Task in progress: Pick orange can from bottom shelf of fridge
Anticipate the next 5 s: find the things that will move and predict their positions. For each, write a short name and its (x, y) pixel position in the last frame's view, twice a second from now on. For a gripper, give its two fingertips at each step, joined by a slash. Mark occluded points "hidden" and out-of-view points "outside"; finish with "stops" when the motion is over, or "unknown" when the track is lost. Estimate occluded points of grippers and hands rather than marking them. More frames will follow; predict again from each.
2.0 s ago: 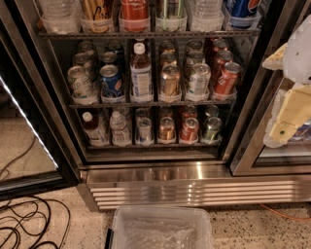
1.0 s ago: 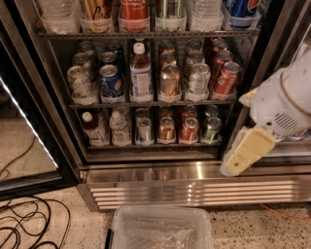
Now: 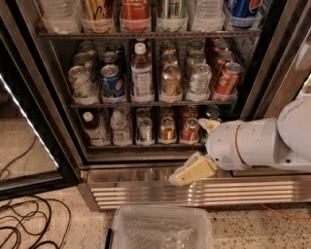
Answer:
robot gripper: (171, 181)/(199, 121) (163, 164)/(195, 106) (162, 160)/(194, 102) (155, 171)/(193, 119) (148, 183)/(192, 137) (140, 180)/(184, 140) (137, 177)/(180, 142) (136, 178)/(179, 147) (135, 175)/(177, 146) (133, 172)/(176, 145) (135, 166)/(172, 144)

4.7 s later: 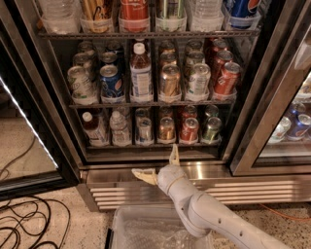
robot gripper: (132, 171)/(175, 144) (136, 164)/(171, 144) (140, 157)/(167, 143) (145, 151)/(164, 142) (145, 151)/(167, 143) (147, 149)/(171, 143) (148, 146)/(173, 142) (150, 143)/(173, 140) (151, 140)/(173, 137) (152, 137)/(174, 135) (153, 135)/(174, 133)

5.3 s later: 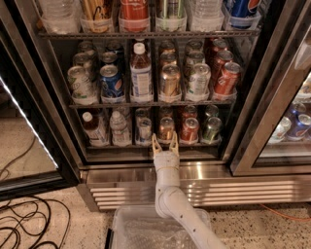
orange can: (166, 129) (166, 129) (166, 129) (165, 129) (164, 128) (166, 130) (169, 132) (172, 135) (173, 140) (191, 134) (206, 124)
robot gripper: (154, 135)/(175, 132) (154, 131)/(176, 129) (153, 128)/(176, 126) (153, 127)/(176, 125) (154, 127)/(174, 124) (156, 128)/(177, 125) (158, 128)/(179, 126) (160, 132)/(182, 130) (159, 139)/(182, 135) (177, 136)/(201, 131) (192, 127)/(216, 121)

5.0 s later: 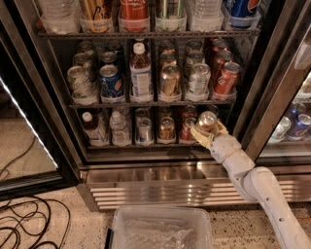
orange can: (206, 124) (205, 124) (200, 126) (191, 141) (186, 153) (183, 164) (183, 165) (188, 154) (192, 151) (195, 152) (195, 150)
robot gripper: (192, 127)/(216, 121) (191, 129)/(215, 121) (186, 131)/(209, 122) (176, 149)/(199, 133) (170, 163)/(189, 142) (167, 174)/(179, 150) (165, 177)/(175, 150) (170, 166)/(179, 138) (175, 166)/(181, 134) (180, 172)/(182, 133) (181, 173)/(179, 131)

